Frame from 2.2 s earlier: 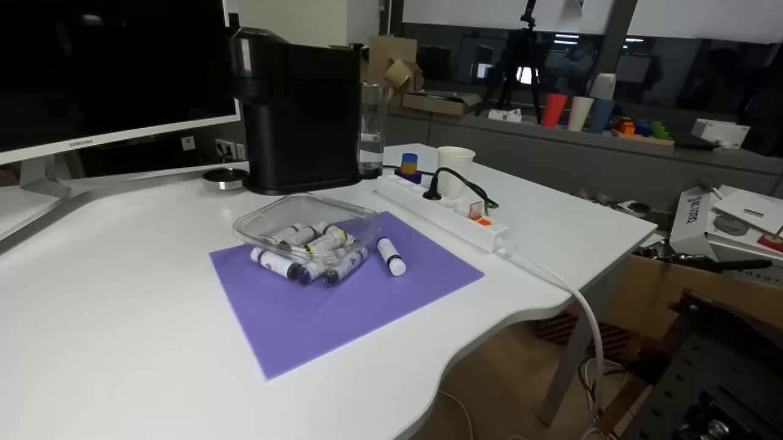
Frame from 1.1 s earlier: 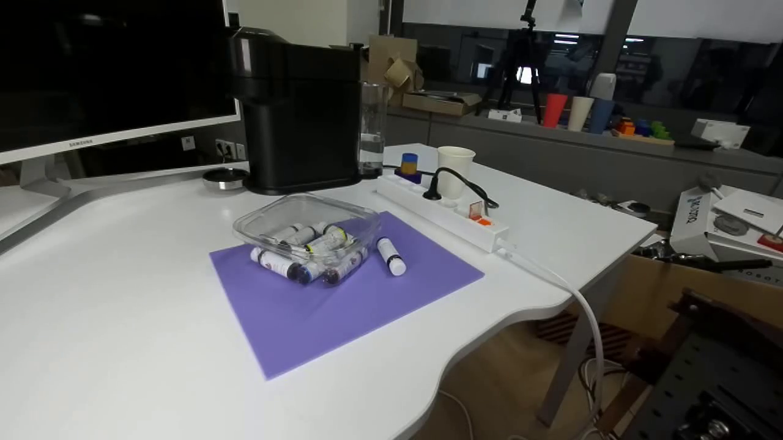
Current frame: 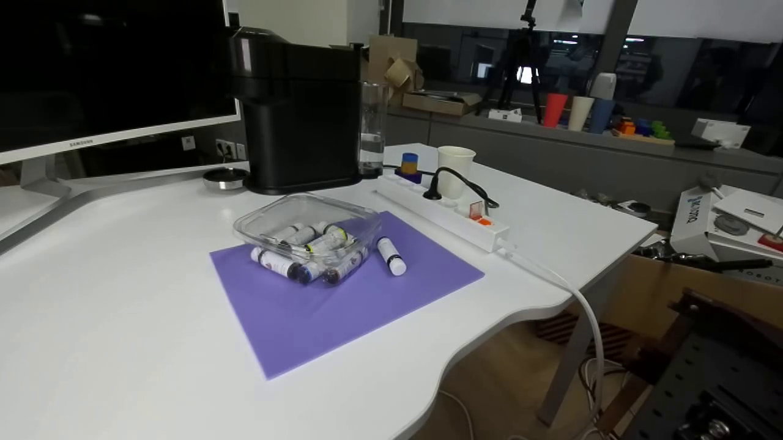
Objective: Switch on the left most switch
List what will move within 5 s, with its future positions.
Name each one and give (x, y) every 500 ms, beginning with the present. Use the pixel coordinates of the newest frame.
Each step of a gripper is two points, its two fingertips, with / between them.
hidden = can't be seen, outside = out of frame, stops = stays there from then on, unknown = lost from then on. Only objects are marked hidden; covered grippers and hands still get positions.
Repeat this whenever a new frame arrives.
gripper: outside outside outside (590, 48)/(537, 52) (592, 106)/(560, 114) (582, 106)/(550, 116) (522, 112)/(493, 122) (505, 147)/(493, 149) (517, 177)/(516, 177) (525, 191)/(525, 191) (515, 197)/(514, 197)

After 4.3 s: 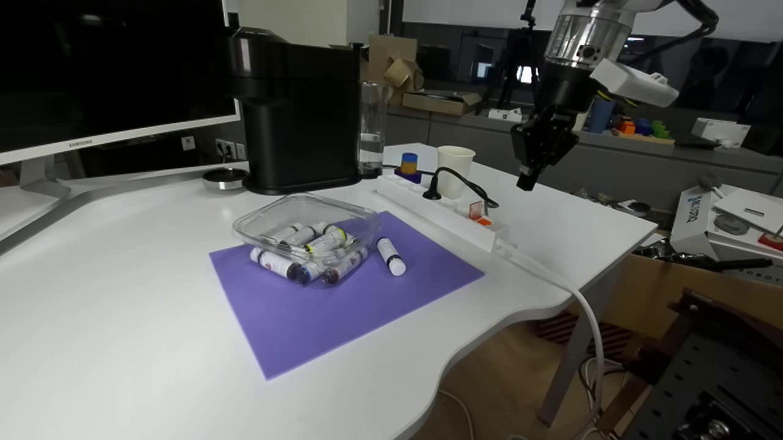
gripper: (525, 187)/(524, 187) (520, 194)/(519, 194) (517, 197)/(517, 198) (514, 208)/(514, 208) (500, 210)/(500, 210) (483, 210)/(483, 210) (481, 213)/(480, 213) (479, 213)/(479, 213) (477, 212)/(477, 212) (484, 204)/(484, 204) (494, 207)/(494, 207)

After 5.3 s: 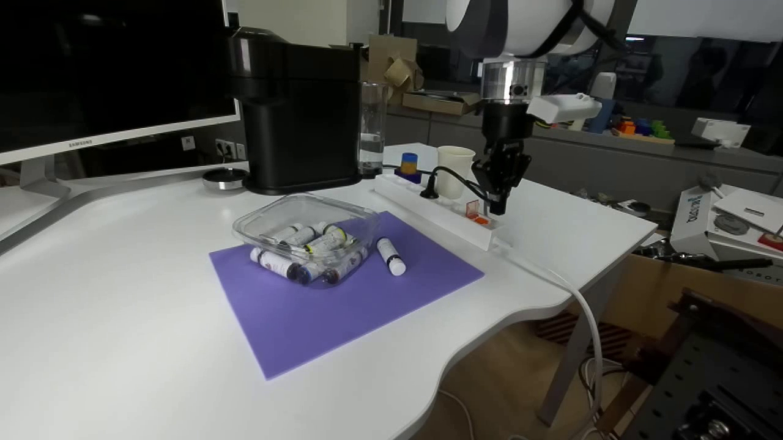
gripper: (497, 212)/(497, 212) (500, 217)/(500, 217) (483, 212)/(483, 212) (479, 213)/(478, 213) (478, 214)/(478, 214) (478, 214)/(478, 214) (478, 215)/(478, 215) (481, 220)/(480, 220) (485, 220)/(484, 220) stops

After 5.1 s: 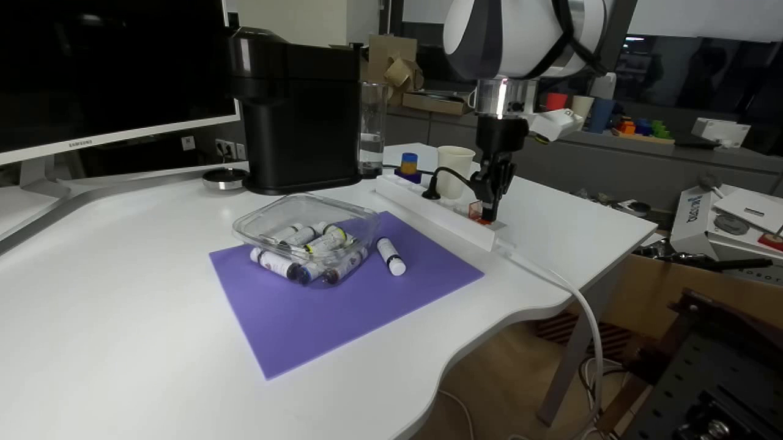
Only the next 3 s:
gripper: (489, 218)/(489, 218) (483, 216)/(483, 216) (477, 216)/(477, 216) (479, 218)/(479, 218) (482, 220)/(481, 220) (476, 219)/(475, 219) (463, 182)/(458, 184)

